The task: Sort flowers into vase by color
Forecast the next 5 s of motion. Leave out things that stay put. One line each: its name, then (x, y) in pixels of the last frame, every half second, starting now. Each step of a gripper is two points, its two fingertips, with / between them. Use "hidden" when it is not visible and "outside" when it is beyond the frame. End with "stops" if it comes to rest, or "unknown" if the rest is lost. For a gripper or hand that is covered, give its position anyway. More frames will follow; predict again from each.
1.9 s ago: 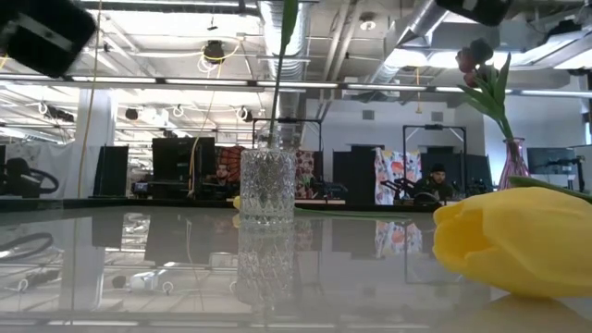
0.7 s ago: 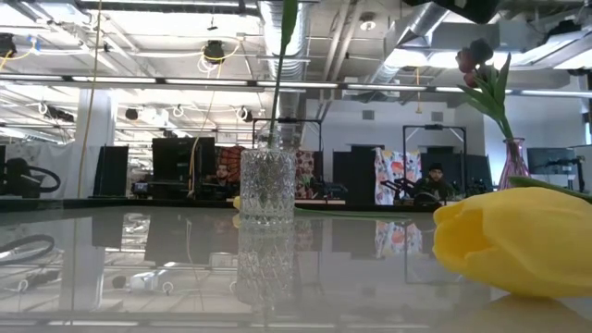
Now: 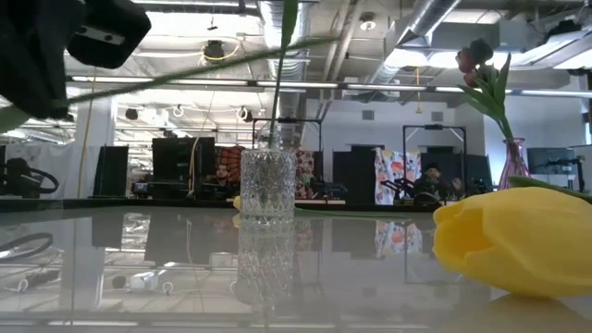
orange-red tulip: (111, 93) (154, 85) (182, 86) (198, 85) (212, 83) (208, 74) (204, 66) hidden hidden hidden (287, 18)
robot's left gripper: (59, 116)/(59, 116) (108, 107)/(108, 107) (138, 104)/(138, 104) (153, 100)/(153, 100) (172, 92)/(172, 92) (166, 95)/(166, 95) (183, 77)/(162, 89) outside outside (77, 37)/(38, 16) (89, 35)/(55, 15)
robot's right gripper: outside (263, 42)/(281, 80) (206, 55)/(227, 100) (220, 82)/(240, 120) (221, 85)/(238, 118) (227, 98)/(231, 106) (237, 91)/(238, 93) outside outside (293, 8)/(294, 9) (284, 59)/(284, 60)

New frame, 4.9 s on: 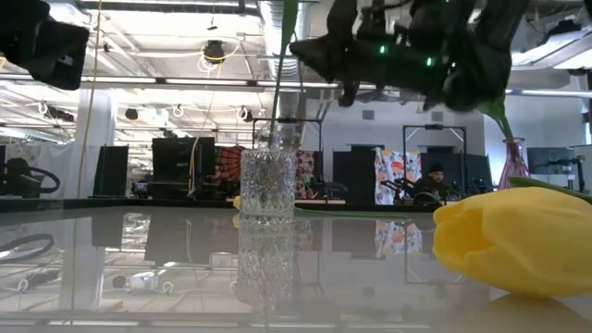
orange-red tulip: (296, 19) (262, 17) (260, 17) (253, 26) (240, 49) (244, 67) (251, 79) stops
long-stemmed flower with green leaf: (281, 60) (281, 60) (281, 60) (281, 60) (281, 60) (272, 60) (264, 59) stops
robot's left gripper: (82, 30)/(44, 10) (100, 42)/(71, 25) (100, 45)/(71, 28) (100, 45)/(71, 27) (96, 45)/(65, 26) (92, 48)/(59, 30) (88, 49)/(52, 30) (88, 56)/(53, 38) (106, 73)/(82, 60) (107, 78)/(83, 66) (116, 96)/(99, 88)
robot's right gripper: (293, 45)/(293, 46) (262, 53)/(263, 53) (259, 45)/(259, 45) (256, 62)/(256, 62) (249, 85)/(250, 86) (243, 83)/(248, 91) (265, 68)/(272, 81) (324, 111)/(331, 121) (344, 173)/(354, 180) (312, 200)/(321, 201) (319, 228)/(325, 226)

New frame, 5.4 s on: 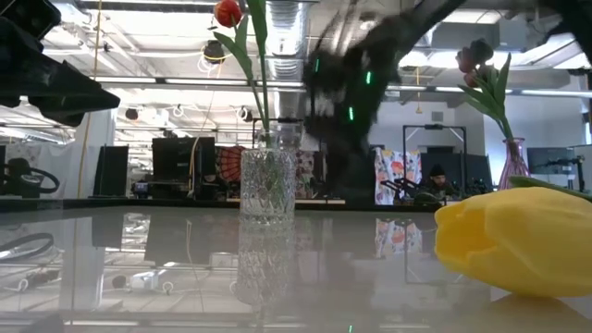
yellow tulip: (324, 183) (319, 57) (294, 20) (279, 35) (275, 44) (265, 60) (256, 76) stops
yellow tulip: (527, 239) (527, 239) (527, 239) (527, 239) (527, 239) (527, 239) (527, 239) (527, 239) (527, 239) (504, 207) (481, 176)
robot's right gripper: (329, 200)/(330, 200) (324, 76)/(325, 76) (300, 15)/(300, 15) (282, 30)/(282, 30) (275, 38)/(275, 38) (266, 36)/(276, 46) (314, 57)/(321, 72) (521, 16)/(487, 71) outside outside outside

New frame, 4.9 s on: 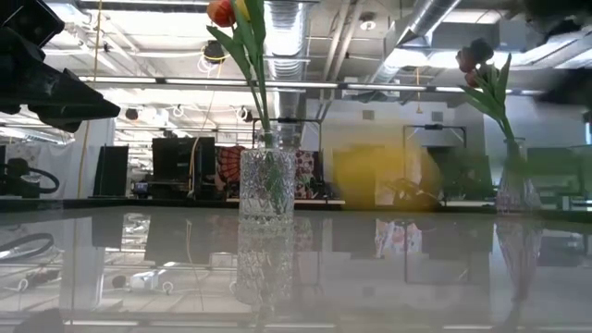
orange-red tulip: (248, 77) (248, 77) (248, 77) (248, 77) (248, 77) (248, 77) (255, 74) (263, 72) stops
yellow tulip: (256, 76) (256, 76) (256, 76) (256, 76) (256, 76) (256, 76) (264, 76) (272, 76) stops
yellow tulip: (481, 176) hidden (299, 14) (291, 14) (286, 20) (287, 19) (289, 36) (292, 53) (291, 63) (291, 64) (297, 81)
long-stemmed flower with green leaf: (262, 59) (262, 59) (262, 59) (262, 59) (262, 59) (262, 59) (278, 60) (295, 61) (304, 61) stops
clear glass vase: (267, 181) (267, 181) (267, 181) (267, 181) (267, 181) (267, 181) (279, 182) (291, 183) (298, 183) stops
robot's left gripper: (117, 106)/(100, 98) (118, 110)/(103, 102) (117, 110)/(101, 102) (118, 114)/(104, 107) stops
robot's right gripper: outside outside outside (296, 3)/(296, 3) (288, 18)/(289, 18) (289, 11)/(289, 11) (286, 36)/(286, 37) (290, 87)/(291, 87) (289, 87)/(291, 90) (285, 75)/(287, 78) (309, 69)/(315, 79)

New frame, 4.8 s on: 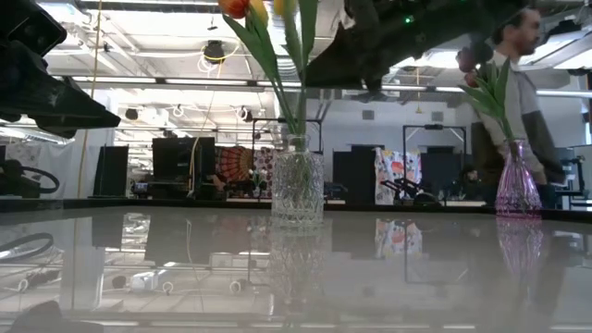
yellow tulip: (295, 67) (301, 102) (304, 113) stops
robot's left gripper: (118, 117)/(104, 110) (118, 117)/(103, 109) (129, 83)/(113, 71) (196, 18)/(183, 3) outside (116, 6)/outside (134, 28)/(121, 14) (142, 58)/(131, 44) (141, 59)/(129, 45) (141, 59)/(129, 45) (145, 76)/(133, 63)
robot's right gripper: (299, 77)/(302, 82) (336, 57)/(341, 70) (401, 63)/(400, 83) (442, 61)/(437, 89) (376, 42)/(376, 45) (415, 29)/(415, 29) (429, 54)/(429, 54) (419, 82)/(419, 82) (452, 67)/(452, 67) (456, 90)/(456, 90) (455, 121)/(455, 121)

